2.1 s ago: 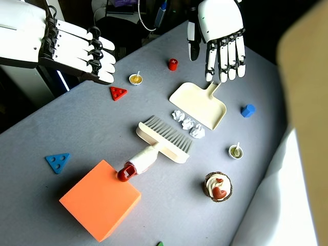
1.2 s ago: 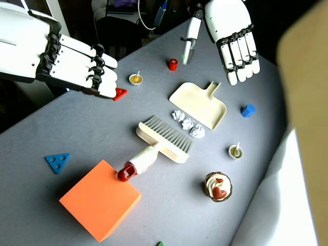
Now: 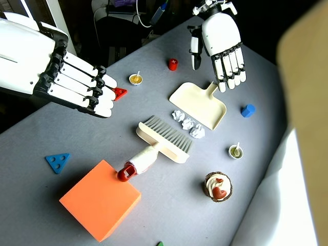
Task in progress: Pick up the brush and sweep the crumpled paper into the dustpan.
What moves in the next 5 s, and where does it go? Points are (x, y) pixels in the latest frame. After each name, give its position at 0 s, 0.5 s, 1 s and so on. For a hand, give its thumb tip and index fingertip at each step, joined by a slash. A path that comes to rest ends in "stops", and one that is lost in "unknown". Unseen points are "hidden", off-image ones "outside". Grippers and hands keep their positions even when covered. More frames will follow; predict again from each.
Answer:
cream dustpan: (199, 105) (199, 105) (199, 105) (199, 105) (199, 105) (199, 105) (199, 105) (199, 105) (197, 101) (195, 98) (199, 100)
left robot hand: (79, 85)/(116, 84) (81, 85)/(118, 84) (82, 86)/(120, 83) (85, 79)/(121, 75) (85, 74)/(121, 69) (85, 72)/(119, 68) (83, 70)/(118, 65) (82, 75)/(118, 70) (82, 81)/(120, 77) (84, 79)/(126, 73) (94, 76)/(141, 67)
right robot hand: (195, 69)/(222, 92) (199, 74)/(225, 95) (202, 79)/(228, 98) (204, 81)/(229, 99) (204, 83)/(227, 100) (205, 85)/(226, 101) (206, 86)/(225, 101) (207, 87)/(223, 101) (209, 85)/(221, 97) (210, 84)/(220, 94) (214, 85)/(225, 95)

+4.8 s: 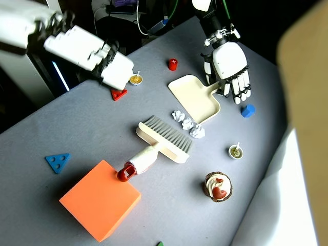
cream dustpan: (196, 98) (203, 102) (203, 106) (206, 109) (207, 113) (207, 114) (208, 114) (208, 115) stops
left robot hand: (87, 72)/(132, 64) (105, 82)/(153, 72) (123, 106)/(176, 86) (127, 130)/(180, 98) (111, 145)/(170, 125) (117, 147)/(173, 130) (128, 148)/(181, 135) (131, 153)/(185, 142) (135, 157)/(190, 149) (138, 161)/(190, 158) (138, 164)/(184, 169)
right robot hand: (211, 85)/(222, 95) (218, 86)/(229, 95) (218, 91)/(230, 99) (222, 92)/(234, 101) (222, 95)/(234, 105) (223, 96)/(234, 106) (224, 97)/(235, 106) stops

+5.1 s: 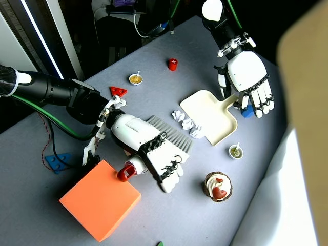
brush with red-tipped handle: (156, 146) (150, 149) (142, 155) (151, 142) (154, 136) (157, 131) (160, 122) (164, 118) (172, 118) (182, 112) (194, 99)
orange box: (100, 200) (94, 199) (87, 207) stops
left robot hand: (138, 165)/(182, 171) (126, 175)/(161, 168) (118, 183)/(150, 173) (143, 170)/(160, 160) (148, 164)/(161, 153) (152, 158)/(162, 146) (155, 150)/(163, 136) (159, 146)/(168, 132) (168, 144)/(177, 131) (180, 136)/(186, 123) (194, 125)/(199, 112)

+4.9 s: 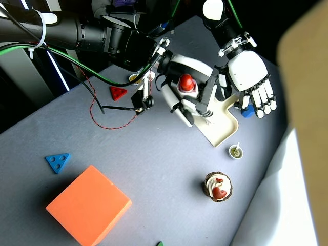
brush with red-tipped handle: (192, 100) (200, 95) (194, 105) (195, 103) (196, 105) (195, 107) (195, 109) (197, 112) (203, 110) (211, 107) (215, 106)
left robot hand: (192, 125)/(198, 113) (201, 122)/(205, 110) (196, 135)/(201, 121) (198, 128)/(202, 112) (198, 133)/(202, 117) (196, 136)/(200, 120) (194, 138)/(199, 123) (198, 141)/(203, 127) (203, 137)/(209, 124) (212, 134)/(217, 120) (216, 134)/(222, 119)

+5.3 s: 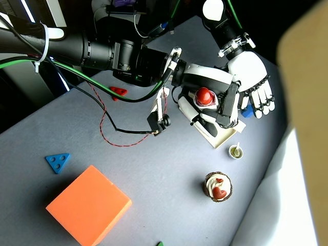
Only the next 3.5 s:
brush with red-tipped handle: (214, 108) (209, 113) (160, 135) (149, 127) (145, 128) (142, 124) (142, 123) (145, 126)
left robot hand: (215, 136)/(221, 121) (209, 145)/(215, 129) (154, 170)/(173, 156) (145, 156)/(160, 146) (137, 158)/(157, 149) (131, 150)/(158, 146) (128, 142)/(161, 142) (128, 142)/(163, 138)
right robot hand: (226, 99)/(237, 107) (226, 99)/(237, 107) (225, 99)/(236, 108) (224, 101)/(236, 110) (222, 101)/(239, 115) (222, 101)/(239, 116) (221, 101)/(238, 116) (219, 102)/(237, 117)

